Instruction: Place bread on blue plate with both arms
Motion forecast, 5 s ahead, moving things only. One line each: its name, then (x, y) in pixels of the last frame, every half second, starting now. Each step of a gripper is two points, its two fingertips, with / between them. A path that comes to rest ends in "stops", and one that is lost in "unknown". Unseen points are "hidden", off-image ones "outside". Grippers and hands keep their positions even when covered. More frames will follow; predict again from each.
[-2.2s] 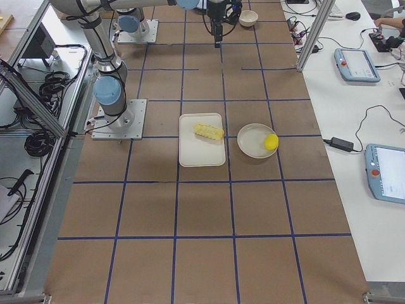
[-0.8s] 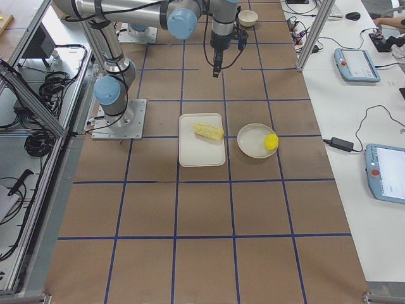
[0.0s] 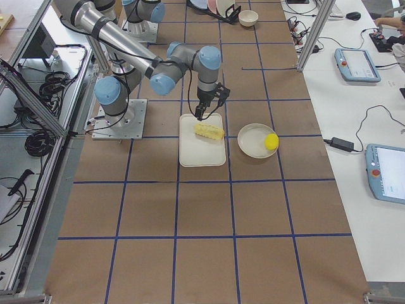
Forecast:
yellow ridged bread: (209, 131) (209, 131) (209, 131) (209, 131) (209, 131) (208, 131) (207, 131) (209, 129) (212, 127) (215, 125) (215, 110)
robot's left gripper: outside outside outside (212, 0)/(208, 0) outside outside outside outside outside outside outside
robot's right gripper: (207, 107)/(200, 120) (206, 122)/(197, 134) (211, 127)/(203, 140) (215, 122)/(208, 135) (219, 121)/(213, 134) (218, 122)/(211, 136) (212, 126)/(206, 139) (209, 128)/(203, 140) (208, 132)/(206, 137) (215, 131)/(214, 132) (216, 117)/(216, 118)

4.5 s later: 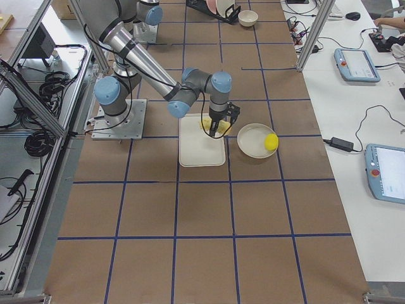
yellow ridged bread: (215, 125) (215, 111) (216, 96) (216, 83) (214, 77) (211, 71) (212, 68) (219, 68) (221, 70) (222, 71) (223, 73)
blue plate: hidden hidden hidden (230, 42) (227, 53) (225, 64) (223, 71) stops
robot's left gripper: outside outside (222, 0)/(222, 0) (234, 37)/(234, 37) (229, 53)/(229, 54) (222, 55)/(223, 57) (222, 31)/(223, 35) outside/(223, 3) outside outside/(227, 2) outside/(220, 5)
robot's right gripper: (215, 132)/(214, 133) (216, 118)/(216, 119) (217, 103)/(217, 104) (220, 88)/(220, 89) (218, 79)/(218, 80) (212, 77)/(212, 78) (211, 72)/(211, 73) (221, 74)/(221, 75) (222, 69)/(222, 70) (221, 68)/(221, 73) (222, 63)/(221, 73)

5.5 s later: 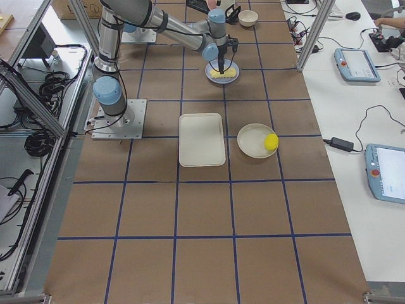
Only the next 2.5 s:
robot's right gripper: (224, 62)/(224, 72) (230, 48)/(230, 59) (225, 41)/(225, 53) (217, 40)/(217, 53) (217, 37)/(216, 50) (215, 34)/(215, 47)

